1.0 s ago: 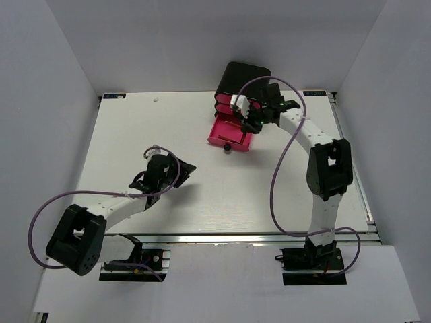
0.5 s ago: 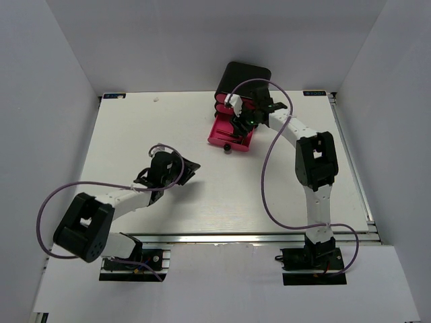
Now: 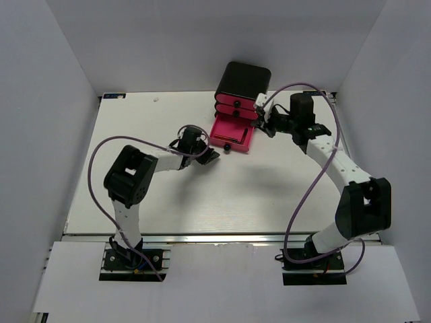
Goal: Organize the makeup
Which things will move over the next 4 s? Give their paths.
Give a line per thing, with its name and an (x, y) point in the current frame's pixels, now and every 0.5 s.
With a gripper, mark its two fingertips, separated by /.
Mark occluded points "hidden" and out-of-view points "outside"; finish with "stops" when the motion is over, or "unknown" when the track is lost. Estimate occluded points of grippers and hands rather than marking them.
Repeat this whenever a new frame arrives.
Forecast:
pink drawer with black knob: (232, 133) (235, 130) (233, 128) (231, 125) (236, 114) (238, 110) stops
thin gold makeup brush: (228, 137) (231, 131) (232, 125) hidden hidden hidden hidden hidden hidden
robot's left gripper: (218, 155)/(218, 155) (222, 150)/(227, 141) (218, 145)/(220, 143) (188, 139)/(194, 133) (162, 163)/(167, 156) (158, 168)/(163, 161) (155, 166)/(169, 152) (162, 158)/(177, 148) (161, 156)/(176, 147)
robot's right gripper: (251, 123)/(251, 123) (260, 128)/(260, 128) (250, 157)/(250, 157) (236, 150)/(236, 150) (234, 141)/(237, 130) (234, 134)/(240, 120) (238, 151)/(245, 133) (264, 124)/(280, 115) (269, 129)/(286, 121)

